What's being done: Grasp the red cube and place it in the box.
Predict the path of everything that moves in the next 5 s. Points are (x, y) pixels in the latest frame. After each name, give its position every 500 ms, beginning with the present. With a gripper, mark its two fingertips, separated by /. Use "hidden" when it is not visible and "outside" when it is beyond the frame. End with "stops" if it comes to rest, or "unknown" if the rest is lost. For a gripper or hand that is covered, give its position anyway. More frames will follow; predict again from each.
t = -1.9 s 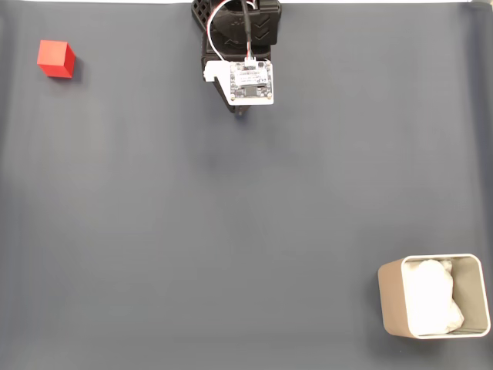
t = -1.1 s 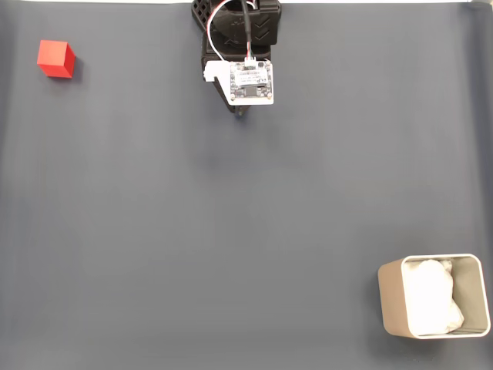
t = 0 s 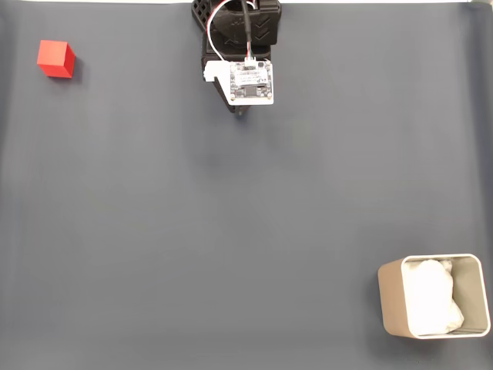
robot gripper: (233, 112)/(240, 114) (234, 125)/(242, 127) (236, 144)/(244, 146) (243, 149)/(252, 150) (244, 155)/(254, 155) (176, 158)/(186, 162) (89, 126)/(96, 133) (57, 79)/(61, 83) (36, 44)/(37, 48) (37, 33)/(35, 48) (44, 32)/(40, 68)

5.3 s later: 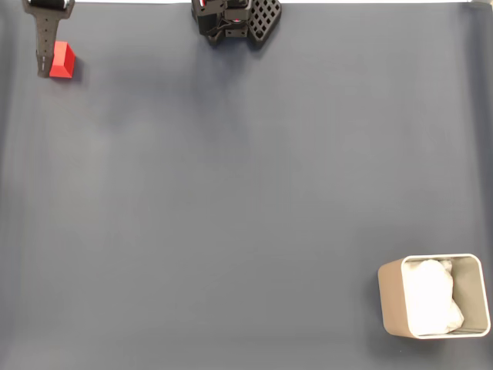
robot gripper: (49, 32)/(43, 76) (55, 35)/(49, 86) (61, 37)/(55, 96) (62, 42)/(56, 102) (66, 45)/(61, 106) (70, 47)/(65, 107) (77, 51)/(73, 112) (74, 53)/(67, 114) (71, 55)/(63, 114) (71, 57)/(64, 110) (71, 59)/(64, 106)

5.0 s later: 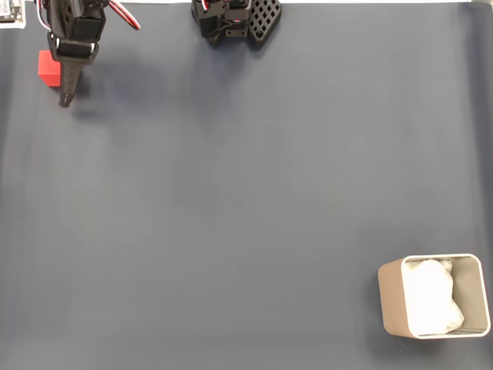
red cube: (57, 69) (55, 69) (53, 87) (52, 116) (51, 145) (136, 176) (275, 206) (385, 193) (416, 220) (447, 247) (470, 270)
robot gripper: (71, 59)/(64, 106) (69, 60)/(65, 91) (64, 76)/(67, 103) (57, 102)/(70, 132) (50, 128)/(73, 160) (125, 166)/(160, 184) (253, 207)/(299, 202) (360, 200)/(401, 175) (392, 227)/(430, 201) (424, 255)/(460, 228) (447, 279)/(481, 251)

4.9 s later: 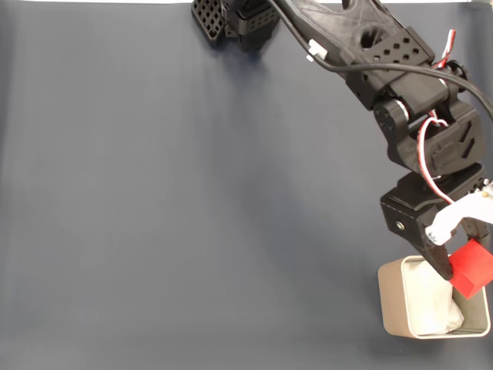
red cube: (471, 268) (464, 277) (450, 288) (441, 293) (441, 296) (441, 297) (446, 294) (440, 293) (425, 294) (419, 294) (419, 294)
robot gripper: (449, 277)/(484, 249) (441, 286)/(471, 257) (427, 297)/(458, 267) (418, 302)/(450, 272) (419, 305)/(450, 275) (420, 305)/(450, 276) (424, 303)/(455, 273) (429, 304)/(466, 270) (435, 309)/(481, 267) (437, 312)/(486, 266) (435, 312)/(482, 269)

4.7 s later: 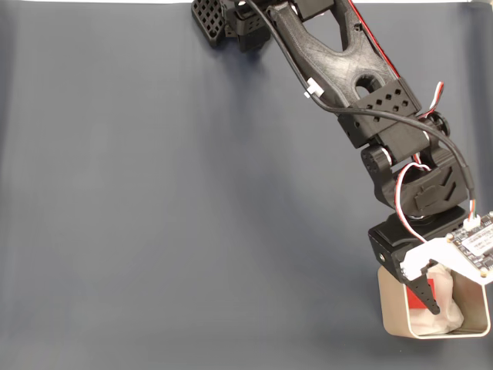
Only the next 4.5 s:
robot gripper: (437, 313)/(486, 267) (434, 311)/(479, 270) (415, 315)/(436, 300) (335, 287)/(347, 284) (269, 224)/(280, 223) (250, 179)/(260, 178) (242, 155)/(251, 156) (239, 138)/(248, 140) (238, 126)/(246, 128) (236, 115)/(244, 117)

